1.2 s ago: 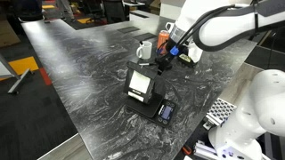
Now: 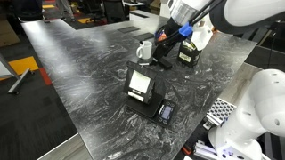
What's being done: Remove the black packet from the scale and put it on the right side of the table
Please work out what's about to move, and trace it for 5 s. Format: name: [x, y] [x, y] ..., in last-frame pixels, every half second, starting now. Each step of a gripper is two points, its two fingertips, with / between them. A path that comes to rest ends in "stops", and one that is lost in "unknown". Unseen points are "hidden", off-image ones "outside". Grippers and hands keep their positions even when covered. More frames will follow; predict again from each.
black packet with pale label: [140, 83] [140, 83] [140, 83] [144, 80] [154, 69] [169, 57] [188, 49] [191, 52] [185, 55] stops
black robot gripper: [154, 63]/[158, 57] [144, 72]/[149, 65] [139, 78]/[143, 72] [142, 76]/[145, 72] [152, 66]/[155, 63] [168, 54]/[170, 52] [186, 46]/[188, 45] [189, 50]/[191, 48] [183, 52]/[185, 51] [180, 47]/[186, 47] [177, 42]/[186, 43]

